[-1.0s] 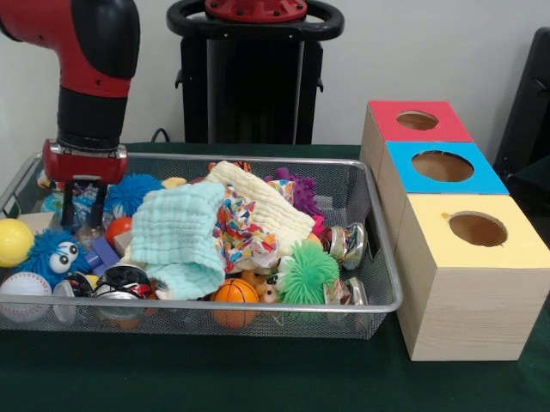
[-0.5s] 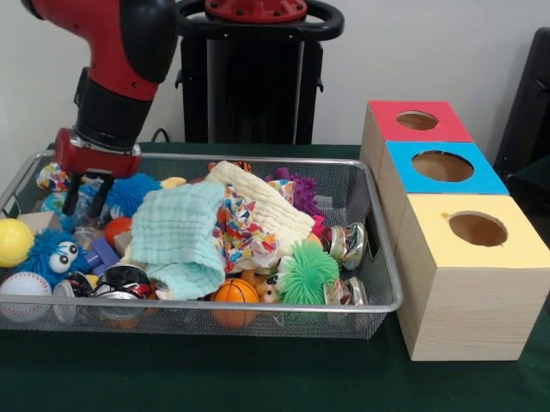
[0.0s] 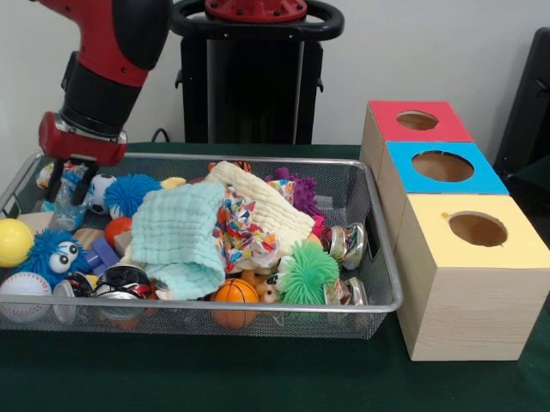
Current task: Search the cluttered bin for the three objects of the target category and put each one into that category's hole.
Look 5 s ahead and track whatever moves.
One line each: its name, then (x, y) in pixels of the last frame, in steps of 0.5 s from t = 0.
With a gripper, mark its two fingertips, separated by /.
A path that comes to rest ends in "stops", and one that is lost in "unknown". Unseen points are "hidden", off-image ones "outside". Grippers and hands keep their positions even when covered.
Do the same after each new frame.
crushed clear plastic bottle with blue label: (70, 196) (66, 167) (95, 142) (136, 145) (167, 152) (237, 149) (288, 143) (307, 141) (347, 127) (381, 128) (402, 138)
gripper: (65, 202)/(52, 201) (59, 173)/(44, 171) (90, 148)/(76, 146) (130, 151)/(116, 149) (160, 157)/(146, 155) (232, 157)/(219, 155) (280, 151)/(266, 150) (299, 147)/(285, 145) (335, 132)/(322, 130) (371, 134)/(357, 131) (396, 150)/(383, 146)

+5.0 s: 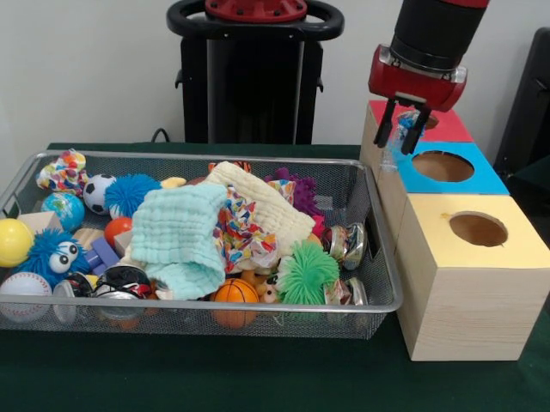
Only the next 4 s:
crushed clear plastic bottle with blue label: (402, 138) (398, 143) (402, 146) (412, 144) (422, 131) (434, 128) (441, 137) (443, 144) (439, 151)
gripper: (396, 150)/(383, 146) (404, 161)/(402, 160) (412, 164)/(412, 164) (423, 157)/(423, 157) (431, 141)/(431, 141) (444, 139)/(444, 139) (450, 147)/(450, 147) (446, 160)/(446, 160) (436, 170)/(436, 170)

